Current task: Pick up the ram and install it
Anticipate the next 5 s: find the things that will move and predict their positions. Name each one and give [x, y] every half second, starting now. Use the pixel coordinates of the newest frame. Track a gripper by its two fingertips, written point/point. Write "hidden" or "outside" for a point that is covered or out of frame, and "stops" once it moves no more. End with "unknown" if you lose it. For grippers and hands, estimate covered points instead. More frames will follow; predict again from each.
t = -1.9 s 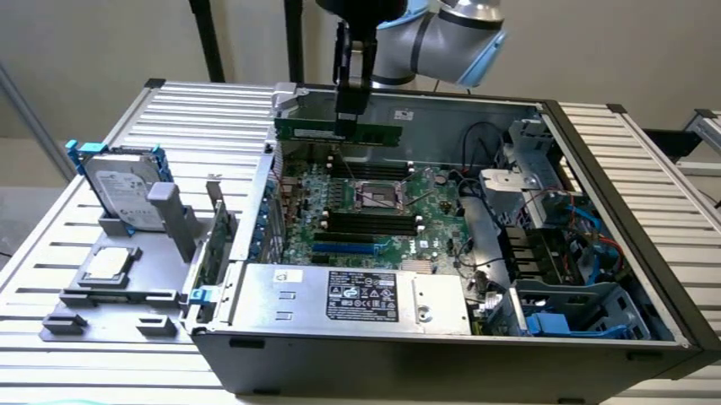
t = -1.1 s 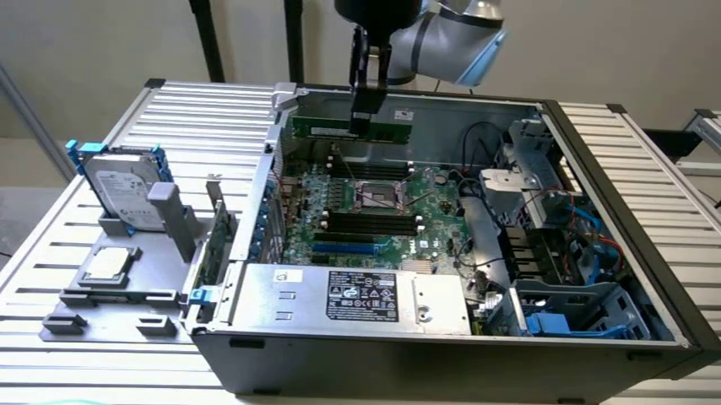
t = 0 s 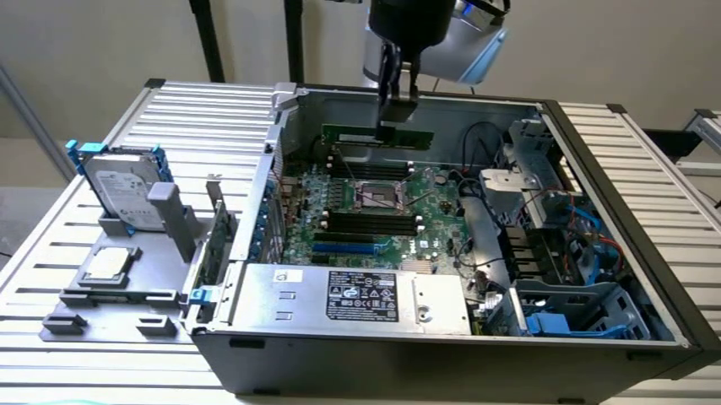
green RAM stick: [377, 137] [378, 143] [379, 149] [380, 155] [381, 161] [380, 166] [380, 171] [379, 176] [379, 181] [379, 187] [379, 193]
gripper: [383, 137]/[384, 139] [388, 143]/[389, 145] [388, 149]/[388, 151] [387, 155]/[387, 157] [386, 161]/[386, 163] [385, 166]/[385, 168] [384, 172]/[384, 174] [384, 177]/[384, 179] [384, 183]/[384, 185] [383, 189]/[383, 190] [383, 194]/[383, 196]

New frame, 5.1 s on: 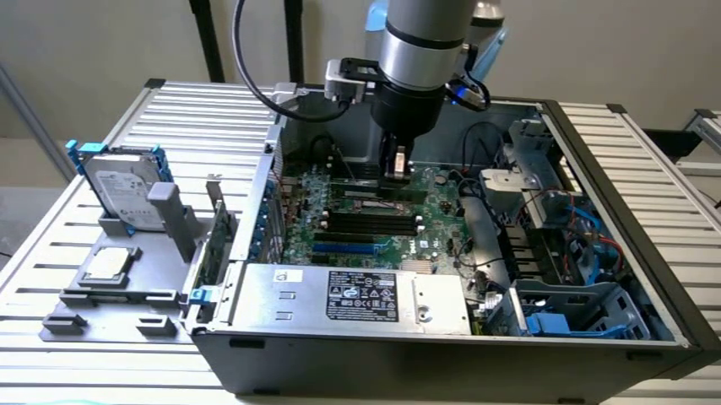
green RAM stick: [379, 195] [379, 200] [379, 204] [378, 209] [378, 214] [376, 216] stops
gripper: [383, 195]/[383, 197] [382, 200]/[382, 202] [382, 205]/[383, 206] [383, 209]/[383, 211] [382, 213]/[382, 215] [381, 215]/[381, 217] stops

